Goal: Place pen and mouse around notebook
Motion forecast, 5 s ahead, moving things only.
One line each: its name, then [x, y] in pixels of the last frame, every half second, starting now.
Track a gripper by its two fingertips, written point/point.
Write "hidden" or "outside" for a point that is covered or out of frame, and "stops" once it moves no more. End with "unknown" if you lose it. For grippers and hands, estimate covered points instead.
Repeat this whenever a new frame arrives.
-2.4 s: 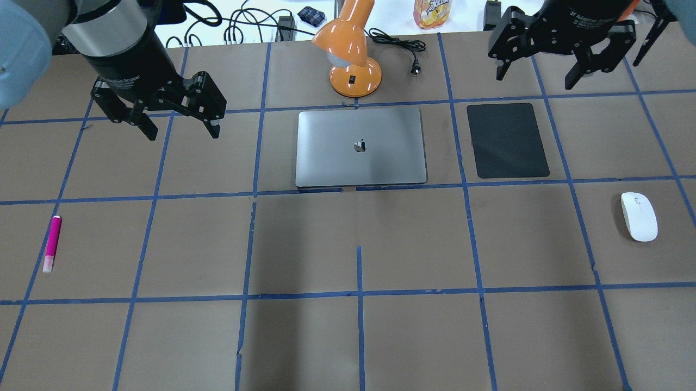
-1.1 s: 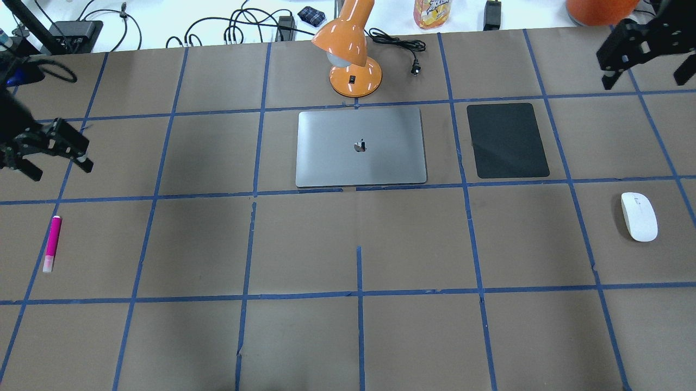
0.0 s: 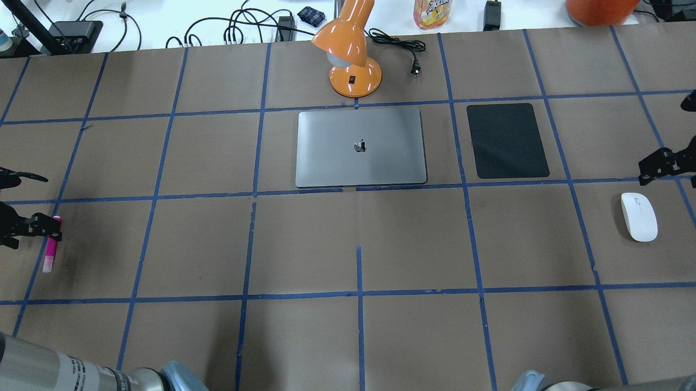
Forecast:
pink pen: [52, 243] [51, 243] [47, 243] [64, 231] [109, 222] [183, 217] [258, 211] [326, 221] [352, 208] [362, 215] [360, 228]
white computer mouse: [639, 216] [639, 216] [640, 216] [642, 215] [628, 199] [597, 165] [566, 132] [526, 121] [514, 131] [511, 136] [510, 136]
robot's left gripper: [21, 242]/[61, 236] [34, 239]/[62, 235] [47, 236]/[54, 235] [51, 223]/[59, 222] [106, 213]/[115, 210] [214, 216]/[221, 210] [279, 214]/[282, 207] [326, 225]/[328, 218] [345, 212]/[345, 205] [354, 219]/[355, 212] [353, 232]/[353, 226]
robot's right gripper: [642, 185]/[690, 188] [631, 211]/[674, 216] [624, 218]/[666, 222] [625, 218]/[661, 222] [633, 208]/[662, 211] [601, 146]/[630, 144] [532, 129]/[559, 127] [507, 128]/[532, 126] [501, 137]/[525, 135] [499, 137]/[528, 135] [509, 122]/[549, 120]

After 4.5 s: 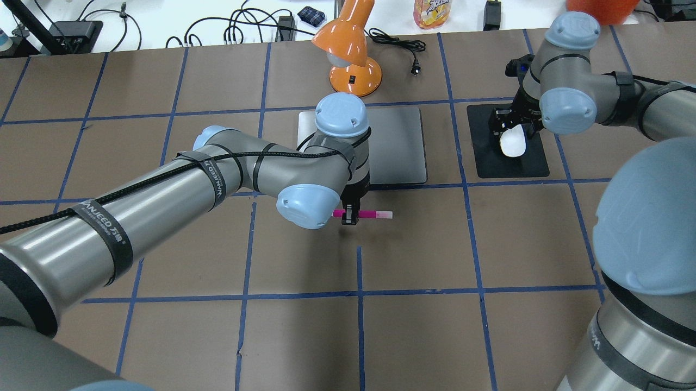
pink pen: [362, 214] [360, 227] [358, 235] stops
robot's left gripper: [354, 218]/[355, 211] [353, 232]/[353, 225] [349, 241]/[350, 234] [342, 237]/[347, 207] [280, 190]/[302, 155] [187, 167]/[228, 142] [141, 149]/[194, 140] [160, 138]/[215, 134] [163, 136]/[217, 133] [151, 136]/[206, 134] [148, 135]/[204, 133]
robot's right gripper: [499, 138]/[528, 136] [507, 123]/[547, 121] [516, 110]/[567, 112] [501, 111]/[562, 115] stops

